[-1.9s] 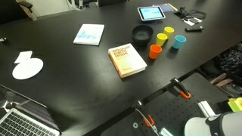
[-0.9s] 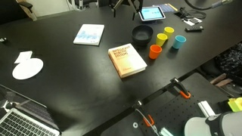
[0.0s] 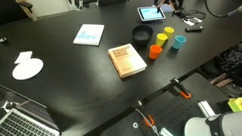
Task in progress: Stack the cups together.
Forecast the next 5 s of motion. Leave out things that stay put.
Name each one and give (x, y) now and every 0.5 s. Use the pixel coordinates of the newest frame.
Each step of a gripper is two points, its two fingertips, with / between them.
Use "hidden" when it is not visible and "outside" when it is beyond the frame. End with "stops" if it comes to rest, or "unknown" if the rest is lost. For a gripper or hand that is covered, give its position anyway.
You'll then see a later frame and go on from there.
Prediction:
yellow cup: (161, 40) (161, 40) (161, 40) (161, 40) (161, 40) (161, 40) (161, 39) (162, 34) (163, 24) (165, 22) (164, 28)
gripper: (173, 16)/(159, 13) (179, 27)/(167, 24) (175, 34)/(165, 28) (171, 39)/(162, 33) (169, 44)/(161, 38) (168, 44)/(163, 41) (165, 41)/(164, 40) (165, 37)/(165, 37) (169, 24)/(168, 24) (171, 20)/(170, 20) (172, 30)/(171, 30)

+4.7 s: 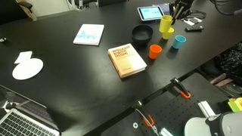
yellow cup: (166, 24) (162, 32) (158, 36) (160, 42) (158, 43) (158, 44) (157, 47) (156, 49) stops
gripper: (172, 25)/(172, 25) (169, 34)/(169, 34) (165, 37)/(164, 37) (166, 43)/(165, 43) (165, 44)/(164, 44) (164, 46)/(164, 45) (167, 46)/(161, 44) (172, 42)/(160, 37) (171, 45)/(158, 41) (159, 34)/(149, 29) (168, 27)/(160, 20)

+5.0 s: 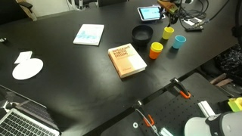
yellow cup: (168, 33) (168, 33) (168, 33) (168, 33) (168, 33) (167, 33) (166, 34) (168, 30) (170, 26) (172, 23) (171, 28)
gripper: (168, 27)/(160, 20) (170, 33)/(165, 26) (170, 33)/(167, 27) (171, 33)/(169, 27) (172, 33)/(170, 27) (172, 35)/(170, 29) (170, 38)/(169, 34) (169, 38)/(169, 37) (171, 32)/(171, 31) (176, 27)/(175, 26) (177, 31)/(176, 31)

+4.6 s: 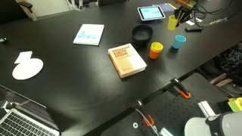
yellow cup: (173, 23) (171, 29) (166, 33) (161, 36) (158, 39) (159, 40) (158, 44) (157, 47) stops
gripper: (177, 27)/(176, 27) (176, 33)/(175, 33) (171, 40)/(170, 39) (166, 43)/(165, 42) (162, 43)/(162, 42) (164, 44)/(163, 43) (165, 45)/(162, 43) (170, 42)/(160, 36) (178, 40)/(169, 32) (187, 41)/(179, 33) (185, 44)/(179, 37)

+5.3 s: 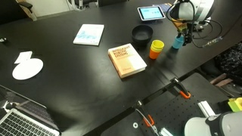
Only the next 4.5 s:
blue cup: (179, 42) (178, 42) (175, 39) (172, 36) (172, 28) (172, 31) (164, 37) (161, 39) (160, 41) (159, 44)
gripper: (183, 46)/(178, 39) (181, 46)/(178, 41) (178, 44)/(177, 43) (174, 38)/(174, 38) (177, 29)/(176, 28) (178, 33)/(177, 33) (169, 38)/(169, 38) (166, 40)/(165, 40) (166, 41)/(163, 40) (169, 41)/(159, 36)

